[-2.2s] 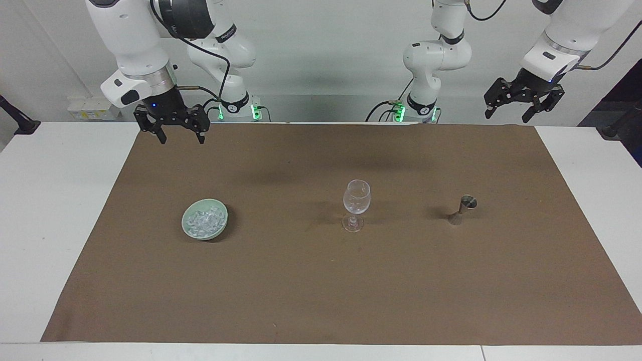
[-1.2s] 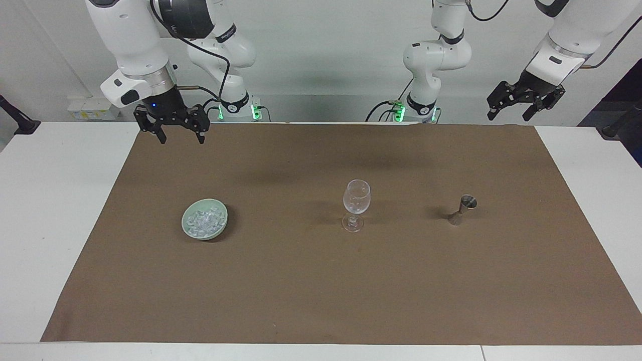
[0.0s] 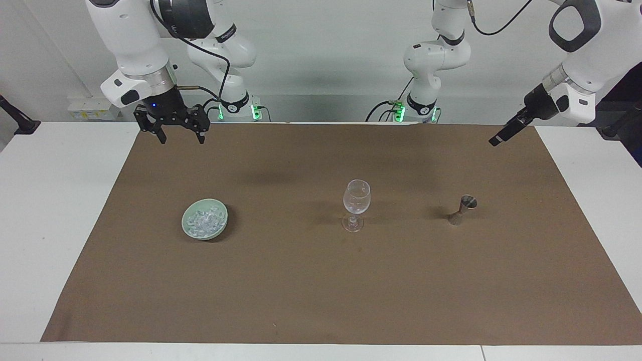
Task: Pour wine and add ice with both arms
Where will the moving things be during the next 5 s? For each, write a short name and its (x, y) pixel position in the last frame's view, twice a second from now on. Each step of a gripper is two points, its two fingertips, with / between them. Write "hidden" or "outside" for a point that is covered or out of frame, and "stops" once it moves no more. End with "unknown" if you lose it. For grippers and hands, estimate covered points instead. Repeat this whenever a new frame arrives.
robot's left gripper: (494, 145)/(507, 131) (500, 170)/(501, 150) (507, 195)/(500, 172) (503, 217)/(492, 193) (486, 229)/(474, 204) (477, 226)/(466, 203) (469, 224)/(458, 201) (465, 222)/(456, 202) (461, 219)/(454, 206) stops

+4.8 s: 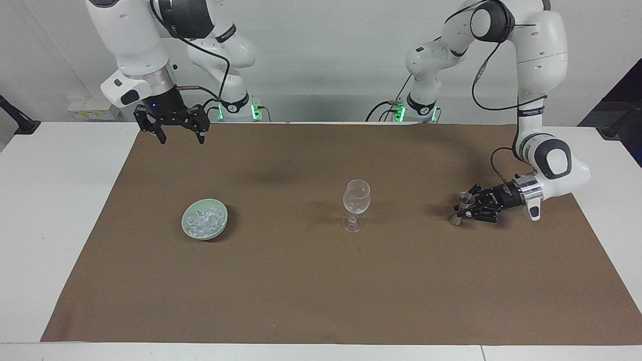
metal jigger: (460, 209) (463, 207) (461, 202) (444, 196) (417, 193) (398, 191) (385, 191) (382, 191) stops
robot's left gripper: (458, 216)/(455, 211) (461, 215)/(458, 210) (454, 206)/(451, 200) (431, 203)/(428, 197) (405, 201)/(403, 195) (390, 201)/(389, 195) (382, 199)/(381, 193) (378, 197)/(378, 192) (379, 199)/(379, 194) stops

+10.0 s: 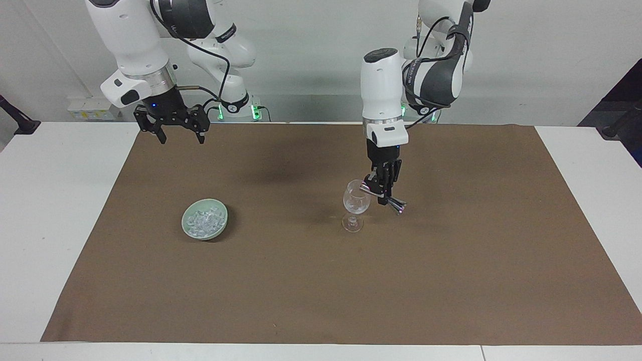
metal jigger: (384, 198) (383, 197) (381, 197) (380, 197) (381, 195) (390, 194) (411, 195) (438, 201) (449, 204) (464, 208) (470, 210)
robot's left gripper: (383, 204)/(387, 201) (382, 203)/(386, 200) (380, 202)/(384, 199) (380, 203)/(384, 200) (379, 202)/(382, 198) (388, 201)/(389, 196) (407, 203)/(405, 197) (437, 210)/(434, 204) (450, 213)/(446, 208) (462, 215)/(458, 209) (467, 218)/(463, 212)
robot's right gripper: (166, 141)/(201, 141) (166, 141)/(201, 141) (166, 141)/(201, 141) (166, 141)/(201, 141) (166, 141)/(201, 141) (166, 141)/(201, 141) (166, 142)/(201, 142) (167, 156)/(201, 158) (184, 193)/(214, 194) (182, 205)/(211, 205) (187, 219)/(213, 219)

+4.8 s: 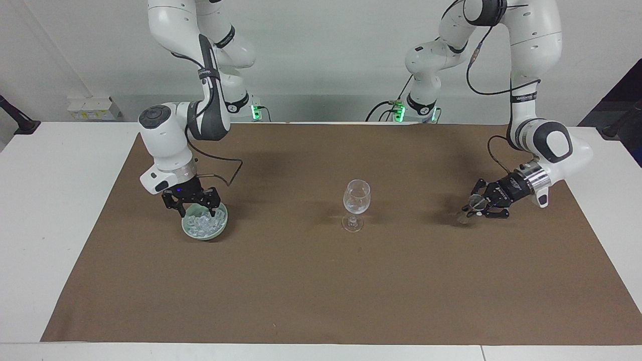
clear ice cube: (202, 220) (202, 220) (202, 220) (202, 220) (202, 220) (198, 216) (190, 211) (200, 199) (245, 178) (281, 169) (319, 177)
robot's left gripper: (468, 217)/(464, 211) (469, 217)/(465, 212) (461, 215)/(457, 210) (462, 216)/(458, 211) (463, 217)/(460, 212) (470, 222)/(457, 206) (474, 223)/(457, 201) (488, 218)/(474, 196) (514, 209)/(503, 189) (531, 202)/(529, 187) (528, 194)/(541, 185)
robot's right gripper: (185, 216)/(213, 215) (190, 221)/(211, 220) (193, 221)/(211, 220) (196, 221)/(210, 220) (199, 221)/(207, 221) (197, 221)/(206, 221) (184, 209)/(193, 209) (188, 191)/(198, 192) (251, 176)/(260, 176) (289, 163)/(299, 163) (329, 183)/(338, 183)

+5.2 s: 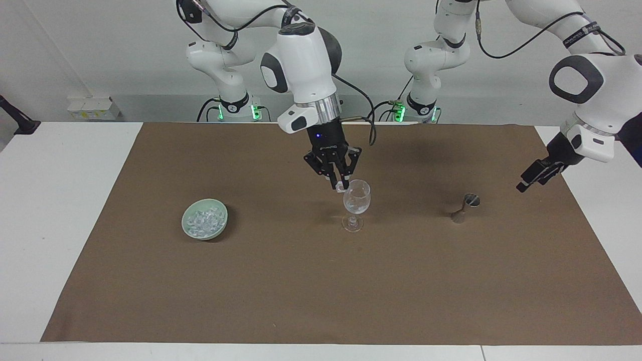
clear ice cube: (340, 188) (356, 185) (357, 185) (355, 185) (353, 194) (356, 205) stops
robot's left gripper: (521, 190)/(540, 183) (512, 167)/(540, 163) (497, 140)/(529, 139) (490, 130)/(524, 129) (482, 128)/(515, 129) (484, 122)/(517, 123) (492, 117)/(526, 116) stops
robot's right gripper: (337, 188)/(346, 188) (358, 183)/(367, 183) (353, 185)/(362, 185) (351, 185)/(360, 186) (347, 186)/(362, 186) (347, 185)/(364, 185) (326, 185)/(354, 185) (271, 163)/(305, 166) (208, 152)/(245, 154) (170, 160)/(207, 160) (170, 161)/(208, 160)

